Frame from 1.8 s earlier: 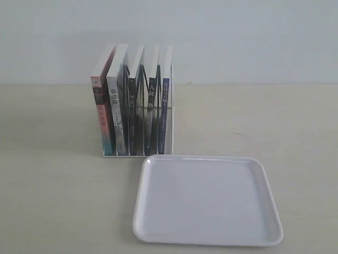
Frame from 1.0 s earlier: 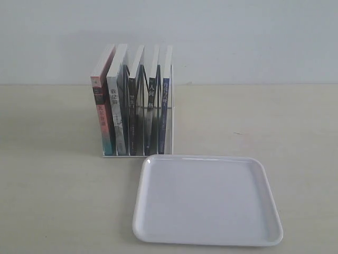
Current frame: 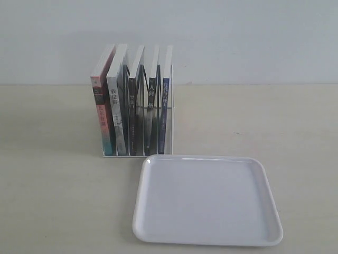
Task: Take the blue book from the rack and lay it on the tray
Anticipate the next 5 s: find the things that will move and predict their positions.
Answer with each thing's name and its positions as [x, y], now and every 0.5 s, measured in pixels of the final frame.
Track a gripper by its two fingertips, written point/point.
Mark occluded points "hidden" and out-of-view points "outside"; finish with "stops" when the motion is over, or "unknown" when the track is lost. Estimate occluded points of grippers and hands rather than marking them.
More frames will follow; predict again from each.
robot's right gripper: outside outside outside outside [95, 52]/[95, 52] [132, 12]/[132, 12] [124, 28]/[146, 25] [134, 48]/[150, 47] [132, 67]/[154, 66] [133, 80]/[154, 79] [140, 80]/[146, 79]

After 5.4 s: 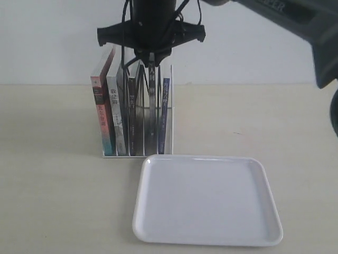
black book with white lettering: [152, 86] [156, 69] [155, 79] [154, 89] [154, 98] stops
robot's right gripper: [144, 62]/[150, 61] [148, 35]/[155, 35] [148, 35]/[155, 35] [145, 71]/[151, 70] [145, 71]/[151, 71] [141, 53]/[162, 50] [128, 28]/[131, 28] [113, 63]/[132, 63] [120, 77]/[140, 76] [129, 79]/[135, 79] [129, 27]/[135, 28]

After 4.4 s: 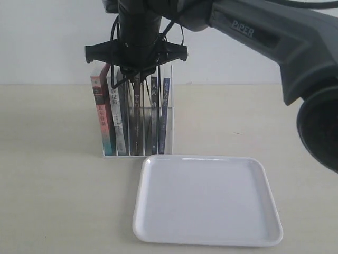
dark brown book: [138, 101] [138, 97] [138, 93] [138, 89] [139, 101] stops
robot's right gripper: [129, 79]/[135, 79] [127, 25]/[134, 26] [128, 31]/[135, 32] [129, 61]/[135, 61] [126, 29]/[133, 29] outside [182, 42]/[182, 41] [178, 54]/[178, 54] [159, 54]/[184, 51] [155, 60]/[179, 58] [159, 81]/[166, 80]

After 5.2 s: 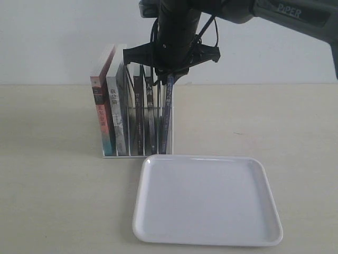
blue book: [167, 101] [169, 97] [172, 53] [188, 29] [204, 4] [280, 103] [265, 128] [255, 152] [263, 169] [259, 177] [229, 187]
robot's right gripper: [160, 81]/[166, 80] [163, 73]/[169, 73] [169, 13]/[176, 14] outside outside [281, 63]/[290, 61] [230, 116]/[238, 113] [234, 111]/[241, 108] [245, 135]/[253, 132] [241, 145]/[253, 141] [205, 163]/[235, 157]

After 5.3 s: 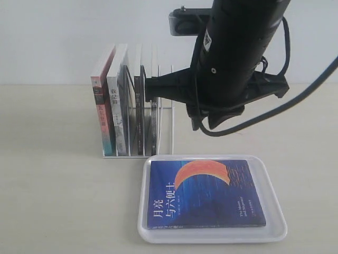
robot's right gripper: [188, 125]/[205, 124] [195, 125]/[195, 125] [207, 119]/[208, 119] [205, 96]/[205, 96] [239, 33]/[239, 32] outside outside outside outside outside outside

